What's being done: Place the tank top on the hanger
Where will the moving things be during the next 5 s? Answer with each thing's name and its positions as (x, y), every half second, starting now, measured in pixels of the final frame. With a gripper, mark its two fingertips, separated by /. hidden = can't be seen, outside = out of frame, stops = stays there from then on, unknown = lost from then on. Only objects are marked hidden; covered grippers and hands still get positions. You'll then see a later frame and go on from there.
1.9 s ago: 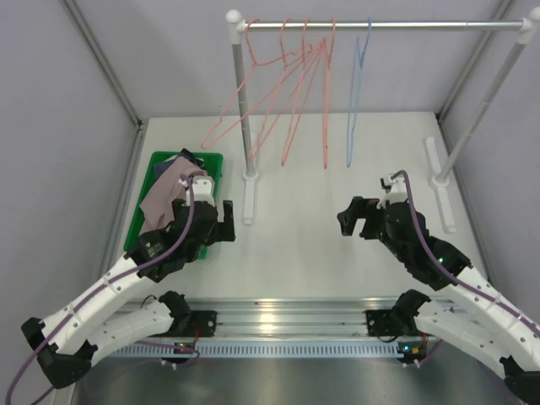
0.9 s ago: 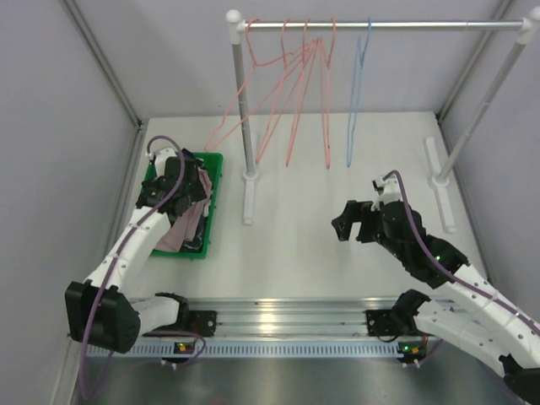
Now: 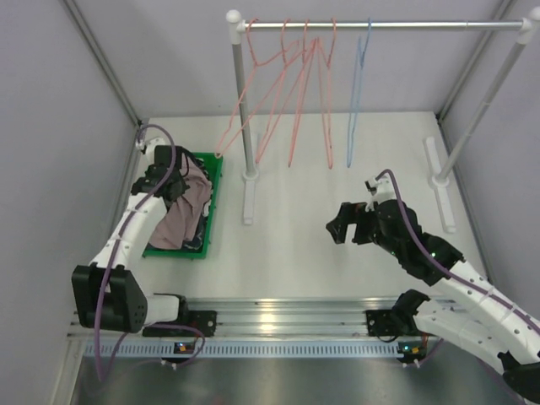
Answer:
pink tank top: (178, 202) (174, 189) (217, 202) (226, 224) (226, 228) (223, 226) (223, 227) (234, 233) (266, 238) (285, 241) (285, 241)
robot's left gripper: (173, 189)/(173, 189) (164, 169)/(164, 169) (192, 184)/(192, 184) (211, 208)/(211, 208) (209, 208)/(209, 208) (206, 207)/(206, 207) (205, 207)/(205, 207) (213, 213)/(213, 213) (248, 218)/(254, 217) (248, 218)/(260, 216) (281, 273)/(295, 279)
robot's right gripper: (328, 225)/(356, 221) (325, 226)/(353, 221) (321, 227)/(345, 219) (312, 242)/(333, 234) (281, 264)/(302, 254) (246, 264)/(264, 256) (248, 264)/(257, 260) (274, 259)/(275, 259) (322, 245)/(323, 245) (335, 234)/(335, 234) (331, 233)/(331, 233)

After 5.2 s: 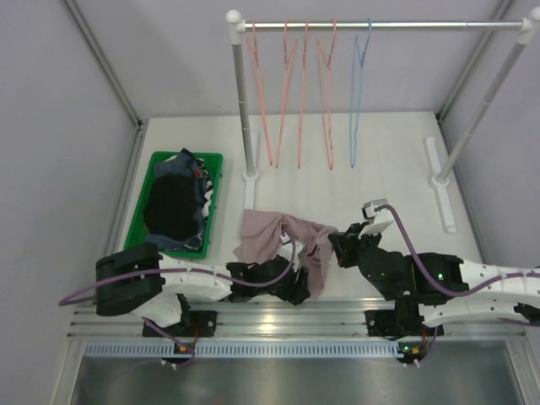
pink tank top: (285, 241) (285, 241) (287, 239) (299, 225) (312, 221) (310, 245) (307, 252) stops
robot's left gripper: (295, 286)/(309, 294) (315, 285)/(319, 288) (307, 269)/(307, 269) (284, 187)/(284, 187) (263, 174)/(263, 174) (266, 248)/(266, 248) (259, 242)/(259, 242) (253, 239)/(265, 238) (242, 226)/(257, 224) (237, 223)/(253, 221) (239, 221)/(254, 219)
robot's right gripper: (331, 233)/(331, 233) (333, 235)/(333, 235) (337, 231)/(337, 231) (358, 187)/(359, 187) (376, 160)/(377, 160) (339, 238)/(339, 238) (331, 242)/(331, 242) (322, 236)/(326, 237) (328, 226)/(340, 230) (361, 216)/(375, 220) (363, 104)/(382, 105)

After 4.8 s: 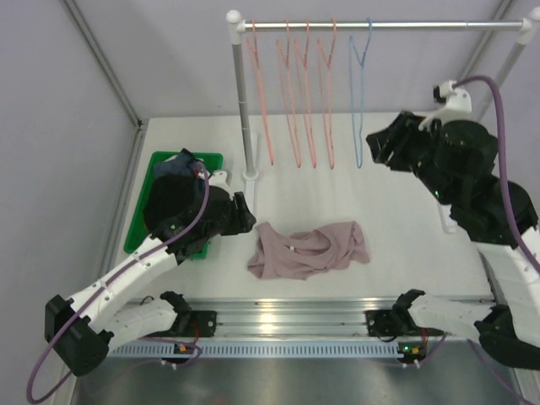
blue wire hanger: (358, 97) (358, 97) (358, 97) (357, 96) (358, 96) (362, 94) (364, 97) (369, 98) (371, 94) (371, 87) (384, 122)
robot's left gripper: (238, 221)/(254, 220) (238, 221)/(253, 221) (237, 222)/(253, 222) (237, 222)/(253, 222) (237, 222)/(253, 222) (237, 222)/(253, 222) (237, 223)/(254, 222) (239, 224)/(257, 224) (239, 225)/(257, 225) (239, 225)/(257, 225) (242, 232)/(259, 231)
robot's right gripper: (370, 135)/(387, 137) (352, 90)/(371, 89) (353, 94)/(366, 93) (353, 99)/(359, 98) (359, 97)/(360, 97) (364, 95)/(365, 95) (365, 98)/(366, 98) (371, 97)/(372, 97) (373, 91)/(374, 91) (372, 84)/(372, 84) (385, 125)/(385, 125)

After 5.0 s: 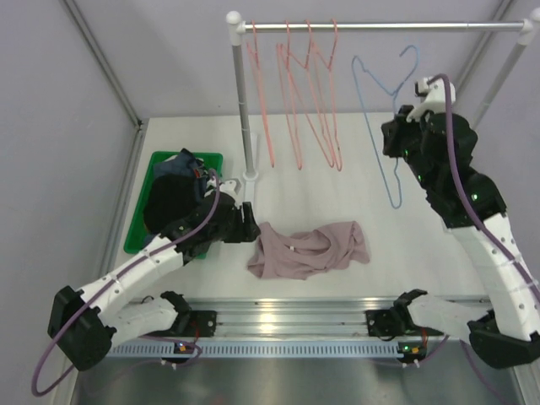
blue wire hanger: (384, 122) (367, 211) (361, 225) (359, 228) (352, 234) (339, 255) (324, 263) (313, 266) (306, 268) (300, 268) (299, 268)
robot's left gripper: (242, 232)/(259, 231) (244, 232)/(259, 227) (258, 224)/(273, 219) (263, 230)/(269, 228) (263, 231)/(263, 231) (258, 245)/(258, 245) (262, 249)/(262, 249) (264, 246)/(264, 246) (251, 243)/(267, 248) (242, 243)/(248, 244) (232, 256)/(243, 255)
robot's right gripper: (385, 125)/(385, 125) (363, 219)/(364, 219) (359, 227)/(359, 227) (358, 231)/(358, 231) (352, 237)/(352, 237) (341, 259)/(341, 258) (326, 273)/(326, 273) (312, 270)/(312, 270) (303, 276)/(303, 275) (297, 275)/(297, 275) (296, 275)/(296, 275)

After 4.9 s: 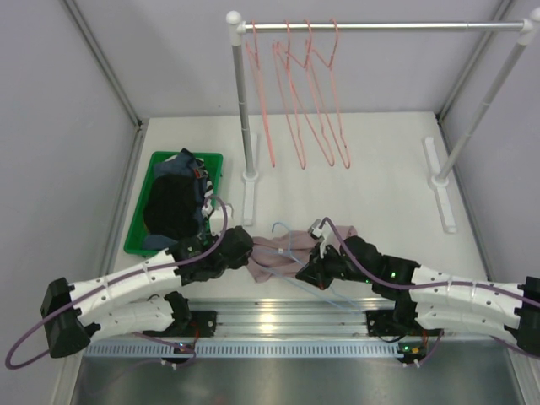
blue wire hanger: (300, 268) (298, 268) (297, 268) (295, 264) (290, 262) (285, 261) (283, 261) (283, 261) stops
robot's left gripper: (230, 254)/(244, 252) (237, 256)/(249, 254) (244, 255)/(244, 255) (257, 239)/(257, 239) (257, 240)/(257, 240) (245, 244)/(259, 248) (253, 241)/(267, 247) (265, 233)/(279, 239) (276, 238)/(278, 239) stops
robot's right gripper: (296, 275)/(296, 275) (295, 276)/(296, 275) (295, 276)/(295, 275) (293, 271)/(294, 271) (285, 263)/(285, 263) (278, 264)/(279, 264) (277, 264)/(277, 264) (277, 265)/(277, 264) (279, 266)/(279, 266) (280, 263)/(288, 255) (304, 241)/(315, 239)

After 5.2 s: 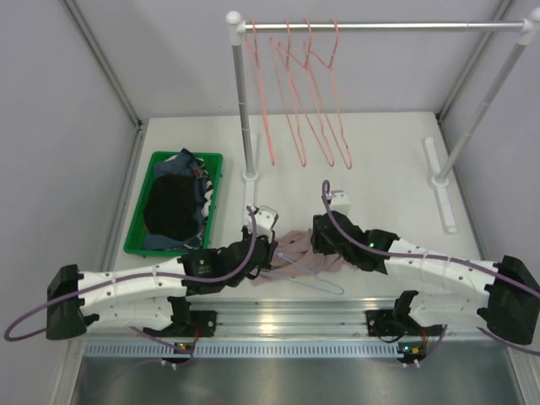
blue wire hanger: (281, 265) (281, 265) (281, 265) (279, 259) (273, 253) (269, 251) (270, 254) (269, 257) (268, 258) (270, 258) (273, 257)
robot's left gripper: (274, 241)/(276, 242) (275, 242)/(277, 243) (275, 242)/(277, 243) (272, 237)/(274, 238) (260, 230)/(262, 230) (256, 228)/(259, 228) (264, 227)/(266, 227) (275, 225)/(278, 226) (279, 224)/(281, 225) (282, 226)/(283, 226) (292, 230)/(293, 231)
robot's right gripper: (313, 239)/(323, 237) (310, 236)/(325, 234) (317, 236)/(319, 236) (336, 247)/(336, 247) (342, 250)/(342, 250) (344, 253)/(344, 253) (335, 249)/(335, 249) (323, 239)/(324, 238) (313, 232)/(326, 230) (312, 241)/(325, 232) (301, 249)/(311, 232)

